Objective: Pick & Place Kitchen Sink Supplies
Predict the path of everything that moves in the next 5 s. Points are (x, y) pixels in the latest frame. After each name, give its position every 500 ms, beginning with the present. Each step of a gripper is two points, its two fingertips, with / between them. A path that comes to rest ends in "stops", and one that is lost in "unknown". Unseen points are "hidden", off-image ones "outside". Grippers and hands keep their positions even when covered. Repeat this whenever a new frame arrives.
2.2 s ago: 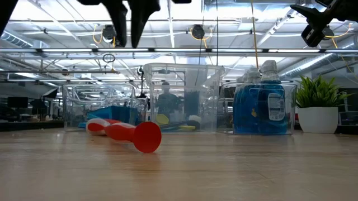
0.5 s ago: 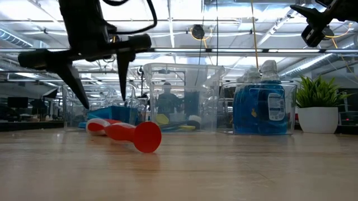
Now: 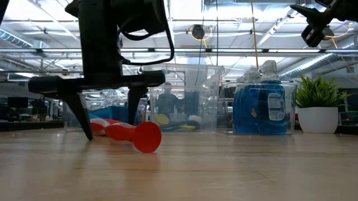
red and white dish brush: (124, 134) (116, 136) hidden hidden hidden hidden hidden hidden (179, 12) (182, 52) (182, 71)
robot's left gripper: (91, 154)/(127, 148) (98, 154)/(104, 153) (60, 116)/(68, 115) (103, 21)/(108, 17) outside outside outside outside (179, 6)/(181, 4) (180, 55)/(182, 54) (181, 74)/(184, 73)

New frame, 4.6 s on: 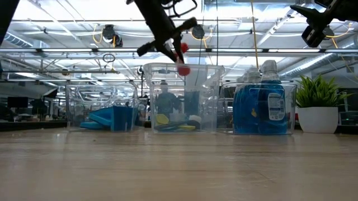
red and white dish brush: (182, 60) (182, 74) (181, 78) (181, 78) (178, 89) (178, 91) (178, 91) (177, 103) stops
robot's left gripper: (180, 62)/(183, 61) (182, 76)/(185, 75) (187, 78)/(189, 77) (185, 78)/(188, 77) (179, 81)/(187, 79) (177, 83)/(191, 78) (180, 82)/(189, 80) (182, 95)/(192, 93) (180, 81)/(191, 77) (178, 39)/(189, 29) (164, 3)/outside

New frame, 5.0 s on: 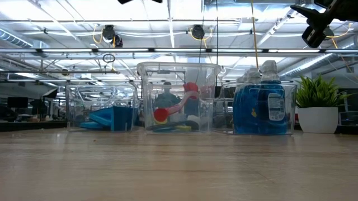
robot's left gripper: (164, 3)/outside outside outside outside outside outside outside outside (57, 8)/(51, 2) (56, 11)/(51, 5) (59, 10)/(53, 4)
robot's right gripper: outside/(292, 7) outside/(292, 7) outside/(292, 7) outside/(292, 7) outside/(292, 8) outside/(291, 7) outside/(291, 6) outside/(291, 6) (297, 8)/(287, 22) (298, 14)/(286, 28) (294, 41)/(285, 53)

